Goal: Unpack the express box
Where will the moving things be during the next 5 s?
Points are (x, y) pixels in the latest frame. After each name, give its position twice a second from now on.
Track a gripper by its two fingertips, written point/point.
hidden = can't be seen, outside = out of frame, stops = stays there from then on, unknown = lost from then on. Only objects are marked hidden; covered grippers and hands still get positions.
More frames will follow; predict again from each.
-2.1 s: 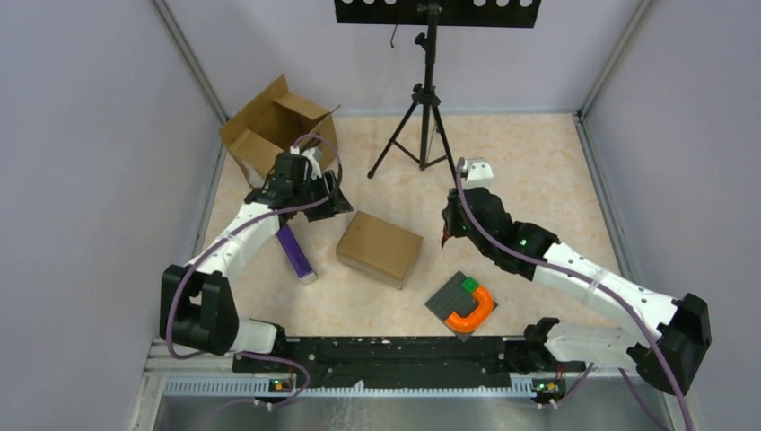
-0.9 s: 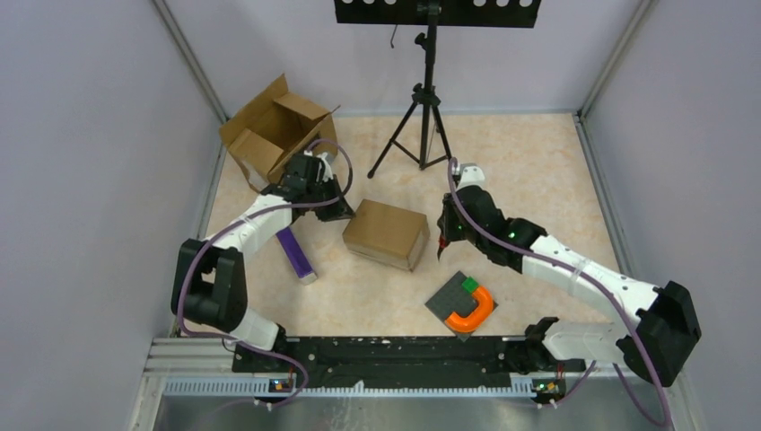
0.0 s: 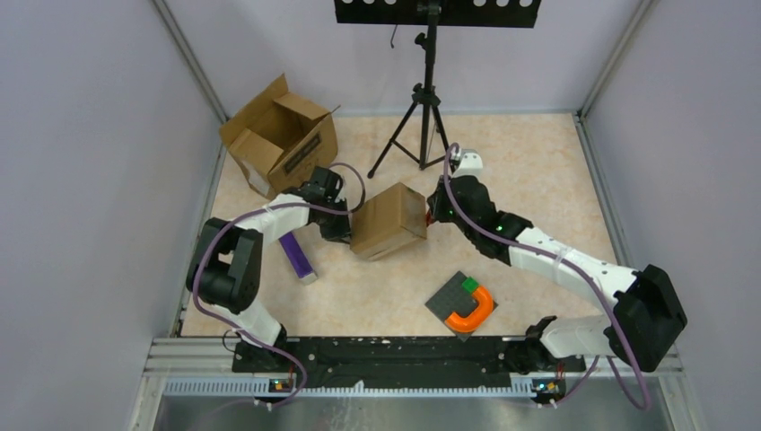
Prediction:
small cardboard express box: (389, 221) (383, 223) (377, 224) (379, 228) (385, 236) (391, 249) (393, 259) stops
red utility knife: (432, 215) (423, 214) (414, 213) (414, 217) (418, 223) (412, 230) (403, 239) (398, 244) (397, 246) (397, 249) (397, 254)
robot's left gripper: (352, 241)/(353, 241) (352, 238)/(356, 238) (335, 216)/(352, 214) (341, 186)/(370, 182) (371, 199)/(395, 198) (389, 219)/(408, 220) (397, 227)/(412, 229) (398, 231)/(412, 234) stops
robot's right gripper: (431, 199)/(435, 198) (416, 192)/(420, 191) (412, 195)/(416, 195) (411, 199)/(415, 199) (411, 205)/(415, 203) (401, 222)/(404, 217) (384, 238)/(386, 233) (379, 242)/(381, 237) (378, 249)/(380, 243) (377, 249)/(378, 244) (379, 257)/(381, 251)

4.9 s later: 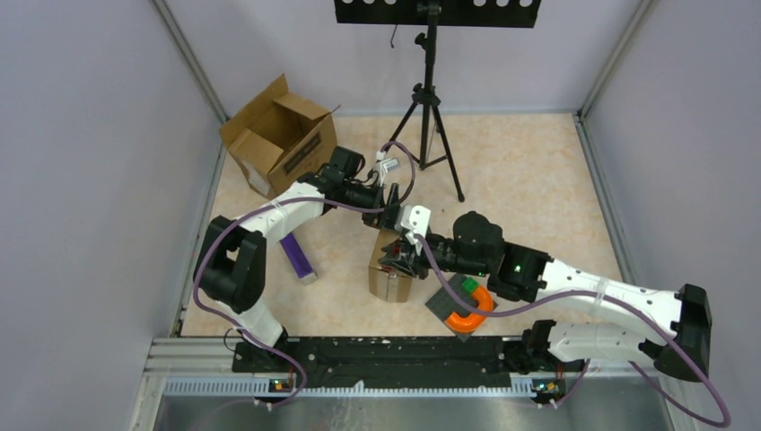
red utility knife: (397, 254) (397, 256) (399, 255) (402, 254) (403, 255) (405, 256) (404, 266) (400, 261) (400, 254) (410, 243) (421, 233)
robot's right gripper: (379, 256)/(381, 250) (380, 257)/(382, 252) (384, 253)/(385, 248) (390, 249)/(392, 243) (390, 252)/(392, 247) (392, 253)/(394, 247) (393, 264)/(395, 259) (390, 254)/(392, 249) (380, 257)/(382, 252) (372, 252)/(374, 247) (374, 242)/(377, 237)

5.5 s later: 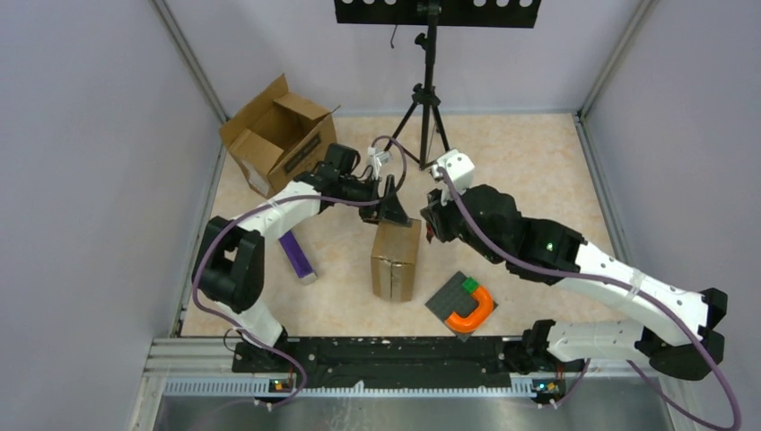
small cardboard express box: (395, 258) (378, 278) (378, 281) (379, 282) (388, 278) (397, 274) (402, 272) stops
red utility knife: (432, 223) (436, 235) (425, 234) (413, 232) hidden hidden hidden hidden hidden hidden hidden
robot's left gripper: (395, 225)/(409, 223) (365, 230)/(388, 227) (348, 211)/(375, 210) (353, 271)/(374, 270) (371, 271)/(378, 270) (379, 267)/(384, 265) (382, 265)/(385, 263) stops
robot's right gripper: (426, 207)/(430, 204) (436, 216)/(441, 214) (421, 223)/(426, 222) (410, 213)/(415, 212) (401, 218)/(405, 218) (391, 205)/(396, 204) stops

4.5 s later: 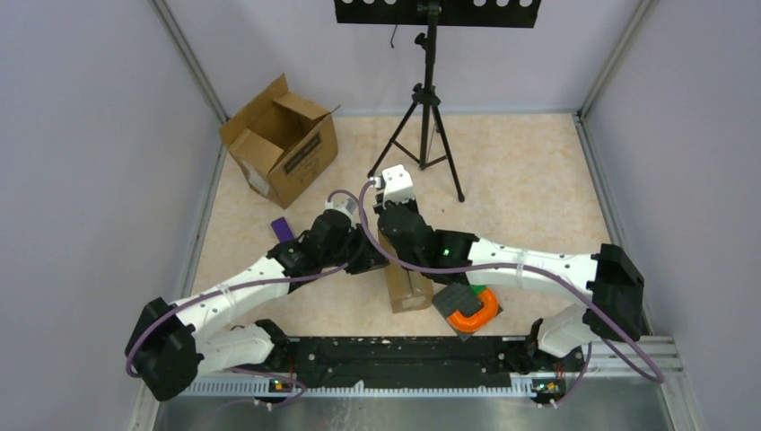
small cardboard express box: (405, 270) (406, 270) (406, 269) (409, 265) (410, 263) (410, 263) (410, 263) (412, 258) (414, 253) (416, 246) (410, 238)
red utility knife: hidden hidden hidden (478, 205) (483, 227) (489, 222) stops
white oval packaged item: hidden hidden hidden (410, 261) (411, 260) (411, 260) (411, 260) (412, 254) (412, 249) (415, 243) hidden
robot's left gripper: (385, 263)/(387, 262) (385, 263)/(388, 262) (386, 263)/(388, 262) (384, 259)/(390, 258) (390, 245)/(401, 243) (382, 243)/(399, 241) (372, 244)/(394, 240) (368, 245)/(391, 241) (374, 249)/(398, 246) (377, 241)/(394, 239) (378, 235)/(379, 235)
robot's right gripper: (389, 200)/(394, 199) (389, 201)/(393, 199) (389, 196)/(394, 195) (456, 173)/(462, 173) (483, 222)/(488, 222) (469, 220)/(493, 220) (414, 224)/(442, 218) (411, 248)/(432, 241) (423, 242)/(423, 242) (419, 228)/(419, 228) (417, 219)/(417, 219)

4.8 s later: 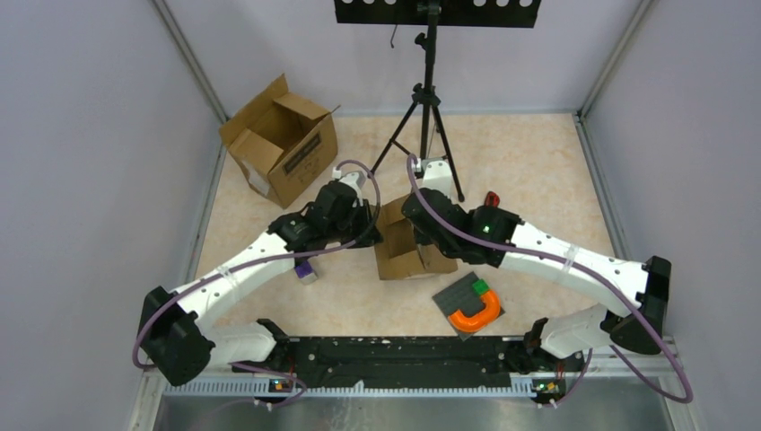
small cardboard express box: (411, 240) (407, 233) (406, 229) (406, 227) (404, 230) (403, 238) (401, 244) (400, 238) (409, 195) (371, 140) (346, 153)
robot's left gripper: (377, 237)/(380, 237) (363, 231)/(381, 229) (381, 203)/(394, 201) (369, 223)/(387, 221) (372, 207)/(376, 207) (379, 204)/(379, 204) (383, 208)/(383, 208) (369, 211)/(387, 203) (340, 217)/(362, 201) (372, 233)/(388, 217) (383, 214)/(395, 202)
robot's right gripper: (419, 221)/(419, 221) (425, 212)/(425, 212) (428, 208)/(428, 208) (428, 209)/(428, 209) (419, 213)/(419, 213) (384, 208)/(407, 200) (368, 234)/(389, 226) (392, 235)/(392, 235) (402, 187)/(402, 187) (368, 136)/(368, 136) (387, 150)/(387, 150)

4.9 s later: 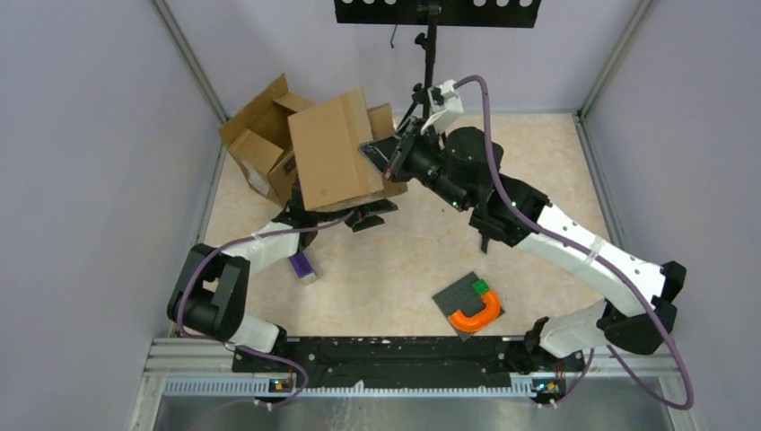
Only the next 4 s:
small cardboard express box: (341, 150) (359, 163) (377, 203) (403, 209) (434, 212) (464, 215) (471, 218) stops
robot's left gripper: (385, 218)/(396, 206) (368, 213)/(384, 203) (336, 239)/(364, 232) (335, 221)/(365, 217) (339, 204)/(369, 201) (334, 209)/(365, 206) (338, 210)/(368, 208) (342, 212)/(371, 210) (345, 213)/(374, 212)
robot's right gripper: (363, 145)/(363, 145) (402, 165)/(402, 165) (405, 208)/(405, 208) (405, 217)/(405, 217) (420, 202)/(420, 202) (464, 192)/(464, 192) (494, 198)/(494, 198) (454, 218)/(468, 216) (445, 200)/(473, 199)

